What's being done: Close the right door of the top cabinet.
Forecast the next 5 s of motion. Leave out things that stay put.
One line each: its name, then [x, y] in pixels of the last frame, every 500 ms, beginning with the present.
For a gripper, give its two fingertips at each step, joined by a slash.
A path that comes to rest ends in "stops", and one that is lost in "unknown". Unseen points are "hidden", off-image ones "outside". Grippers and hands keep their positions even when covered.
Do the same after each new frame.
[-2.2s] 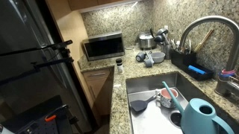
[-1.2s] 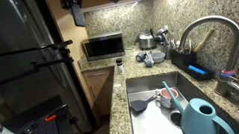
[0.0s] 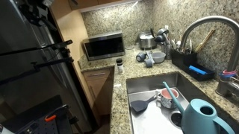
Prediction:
black two-finger robot gripper: [56, 30]/[77, 5] [43, 30]/[66, 11] [36, 28]/[59, 14] [37, 23]/[57, 12] [38, 19]/[55, 11] [39, 14]/[55, 9] [40, 9]/[55, 6] [43, 4]/[51, 7] [45, 3]/[52, 6] [48, 2]/[55, 5] [54, 1]/[60, 4]

